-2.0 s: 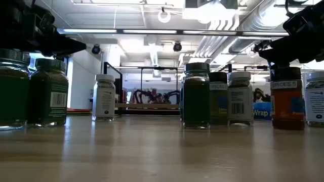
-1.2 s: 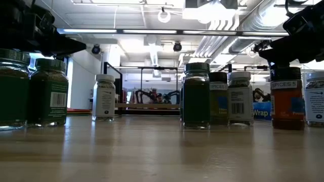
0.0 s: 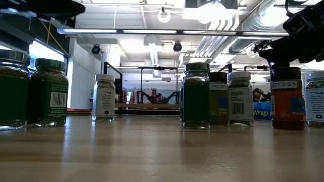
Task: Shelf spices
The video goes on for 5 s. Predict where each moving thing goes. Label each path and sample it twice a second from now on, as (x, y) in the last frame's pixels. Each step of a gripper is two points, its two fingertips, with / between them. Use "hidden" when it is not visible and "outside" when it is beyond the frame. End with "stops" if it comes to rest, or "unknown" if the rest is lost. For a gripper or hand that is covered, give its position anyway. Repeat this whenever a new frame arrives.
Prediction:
olive-label spice bottle with black cap: (217, 99) (217, 99) (217, 99) (217, 99) (217, 99) (217, 99) (217, 99) (217, 99) (217, 99) (219, 98) (225, 98)
teal-label glass spice jar: (190, 100) (190, 100) (190, 100) (191, 100) (192, 100) (192, 100) hidden hidden hidden hidden (182, 110)
robot's left gripper: (86, 9)/(86, 9) outside (192, 59)/(187, 57) (196, 81)/(193, 77) (202, 69)/(199, 62) (200, 78)/(198, 75) (200, 78)/(200, 73) (200, 70)/(202, 66) (198, 78)/(203, 75) (193, 81)/(203, 79) (200, 68)/(210, 67)

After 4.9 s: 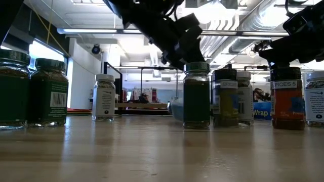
olive-label spice bottle with black cap: (225, 98) (225, 98) (225, 98) (225, 98) (225, 98) (225, 98) (225, 98) (227, 98) (235, 91) (195, 49) (155, 71)
robot's left gripper: (198, 73)/(209, 71) (185, 61)/(191, 54) (176, 84)/(189, 77) (177, 82)/(190, 75) (213, 60)/(228, 51) (219, 68)/(235, 60) (217, 79)/(233, 72) (222, 84)/(238, 78) (231, 76)/(242, 70) (200, 28)/(209, 22) (150, 70)/(156, 70)

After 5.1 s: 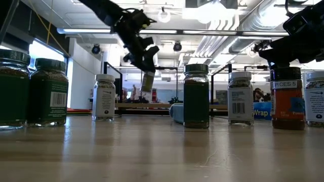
olive-label spice bottle with black cap: (148, 79) (147, 87) (146, 90) (144, 91) (141, 92) (138, 92) stops
robot's left gripper: (149, 72)/(154, 72) (145, 80)/(152, 79) (145, 85)/(152, 84) (141, 85)/(150, 86) (138, 82)/(147, 83) (136, 78)/(145, 80) (152, 43)/(160, 42) (137, 27)/(145, 25) (103, 26)/(109, 25) (95, 40)/(102, 39) (96, 39)/(102, 37)
robot's right gripper: (270, 47)/(260, 55) (270, 47)/(260, 55) (270, 47)/(260, 55) (270, 47)/(260, 55) (270, 47)/(260, 55) (270, 47)/(260, 55) (270, 46)/(260, 54) outside/(264, 13) (253, 10)/(249, 21) (269, 34)/(258, 50) (297, 77)/(278, 82)

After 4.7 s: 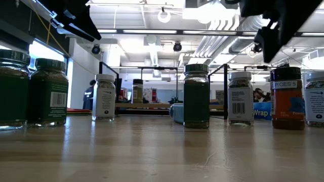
red spice bottle with black cap: (287, 99) (289, 88) (275, 65) (200, 43) (144, 87) (134, 88) (130, 88) (130, 88) (133, 89) stops
robot's left gripper: (95, 40)/(102, 38) (98, 36)/(104, 34) (98, 27)/(103, 23) (97, 16)/(102, 12) stops
robot's right gripper: (287, 48)/(270, 64) (297, 81)/(278, 85) (294, 32)/(283, 40) (174, 36)/(174, 39) (143, 80)/(145, 79) (134, 80)/(138, 78) (134, 73)/(139, 72) (126, 65)/(127, 65) (128, 73)/(128, 73) (130, 72)/(130, 72) (135, 74)/(135, 74)

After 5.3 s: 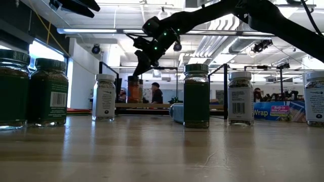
robot's left gripper: (96, 15)/(101, 10) (96, 15)/(101, 10) (96, 15)/(101, 10) (96, 15)/(101, 10) (96, 15)/(101, 10) (96, 15)/(101, 10) (96, 15)/(101, 9) (98, 14)/(103, 7) (108, 10)/outside (109, 7)/outside (109, 8)/outside
robot's right gripper: (134, 76)/(134, 76) (136, 78)/(136, 78) (138, 76)/(138, 76) (138, 74)/(138, 74) (136, 77)/(136, 77) (136, 73)/(136, 73) (162, 33)/(162, 33) outside outside outside outside

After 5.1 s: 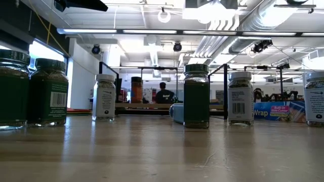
purple-label spice bottle with black cap: hidden hidden (216, 31) (170, 64) (140, 86) (139, 88) (139, 89) (141, 89) (138, 96) (124, 113) (132, 113)
robot's left gripper: (109, 8)/outside (110, 6)/outside (111, 0)/outside outside (78, 3)/outside (92, 1)/outside (143, 22)/outside (145, 44)/(146, 30) (147, 66)/(153, 57) (148, 50)/(128, 52) (148, 96)/(112, 107)
robot's right gripper: outside outside outside (162, 45)/(155, 55) (138, 57)/(135, 62) (224, 10)/(207, 11) outside outside outside outside outside

